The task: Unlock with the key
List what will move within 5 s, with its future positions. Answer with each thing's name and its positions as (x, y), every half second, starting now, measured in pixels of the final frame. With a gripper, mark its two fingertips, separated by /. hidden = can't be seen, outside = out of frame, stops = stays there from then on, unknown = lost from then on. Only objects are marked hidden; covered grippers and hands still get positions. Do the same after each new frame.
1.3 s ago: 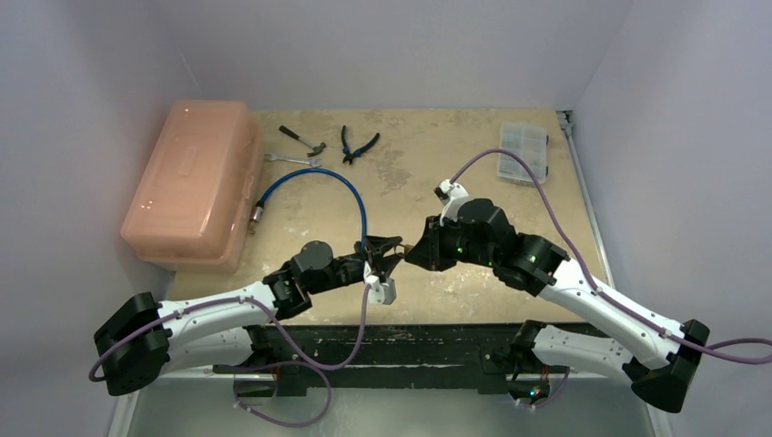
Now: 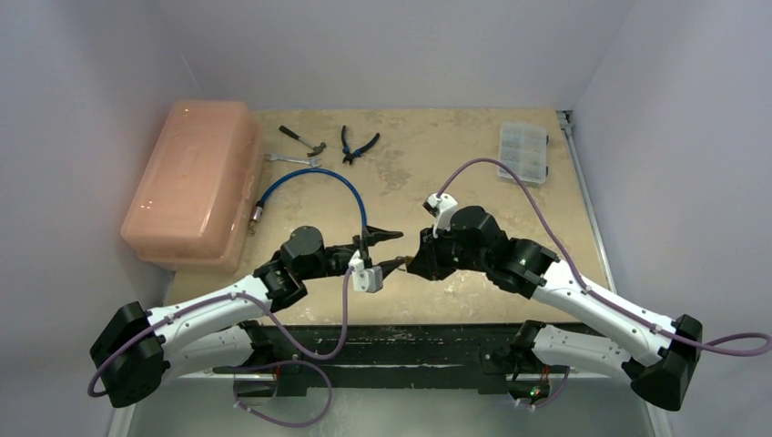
brass padlock with key: (408, 264) (401, 257) (394, 253) (396, 255) (399, 258) (406, 263) (404, 272) hidden hidden (398, 280) (409, 264)
robot's left gripper: (402, 236)/(404, 259) (399, 238)/(400, 263) (396, 233)/(399, 256) (392, 229)/(396, 247) (391, 231)/(395, 246) (398, 252)/(398, 260) (401, 270)/(401, 273) (401, 286)/(400, 288) (408, 267)/(400, 292) (400, 252)/(396, 279) (387, 230)/(389, 256)
robot's right gripper: (410, 266)/(412, 265) (410, 254)/(412, 253) (396, 257)/(398, 257) (397, 262)/(399, 262) (399, 264)/(402, 263) (409, 272)/(412, 270) (411, 286)/(413, 283) (411, 293)/(413, 290) (404, 291)/(405, 287) (404, 290)/(406, 286) (409, 276)/(412, 274)

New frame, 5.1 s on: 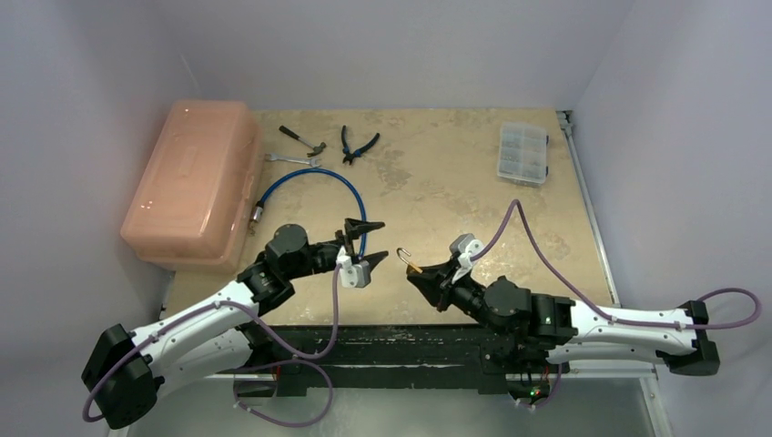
brass padlock with key: (410, 262) (421, 232) (406, 228) (401, 229) (401, 228) (404, 228) (412, 233) stops
robot's left gripper: (383, 226)/(387, 251) (347, 191)/(362, 210) (331, 180)/(360, 204) (318, 169)/(355, 187) (318, 172)/(354, 191) (318, 173)/(354, 191) (317, 173)/(354, 191) (317, 173)/(353, 191) (314, 173)/(351, 190) (277, 168)/(317, 170) (277, 168)/(316, 172)
robot's right gripper: (410, 274)/(412, 272) (418, 243)/(420, 243) (405, 235)/(407, 235) (399, 234)/(401, 235) (397, 224)/(401, 227) (392, 218)/(406, 228) (402, 222)/(422, 233) (424, 224)/(450, 232) (446, 193)/(477, 197) (461, 188)/(493, 192) (470, 197)/(503, 201)

